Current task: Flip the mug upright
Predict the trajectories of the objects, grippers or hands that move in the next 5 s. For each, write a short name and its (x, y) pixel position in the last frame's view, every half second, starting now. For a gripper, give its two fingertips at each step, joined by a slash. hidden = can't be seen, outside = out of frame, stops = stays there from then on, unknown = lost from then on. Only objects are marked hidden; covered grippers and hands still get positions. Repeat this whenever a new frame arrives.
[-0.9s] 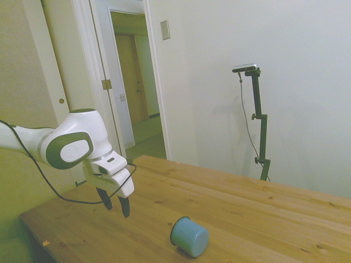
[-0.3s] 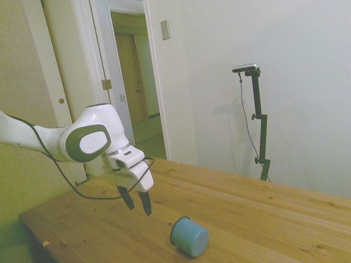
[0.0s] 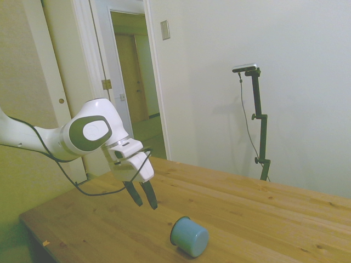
blue mug: (189, 237) (189, 237) (189, 237) (189, 237) (189, 237) (190, 237) (191, 237) (193, 237) (194, 236) (193, 227) (187, 210)
gripper: (154, 206)/(142, 203) (171, 206)/(159, 207) (171, 207)/(163, 211) (174, 211)/(167, 216) (181, 216)/(174, 221) (193, 222)/(186, 228) (203, 229)/(196, 235) (207, 232)/(199, 238) (204, 233)/(200, 235) (201, 231)/(201, 231) (197, 217)/(197, 217)

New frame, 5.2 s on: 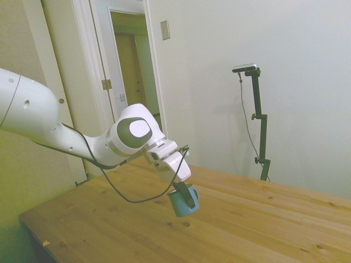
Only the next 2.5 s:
blue mug: (184, 201) (161, 177) (162, 180) (163, 186) stops
gripper: (191, 205)/(191, 205) (169, 181)/(169, 181) (169, 184)/(169, 184) (169, 191)/(169, 191) (170, 195)/(170, 195) (175, 189)/(171, 186)

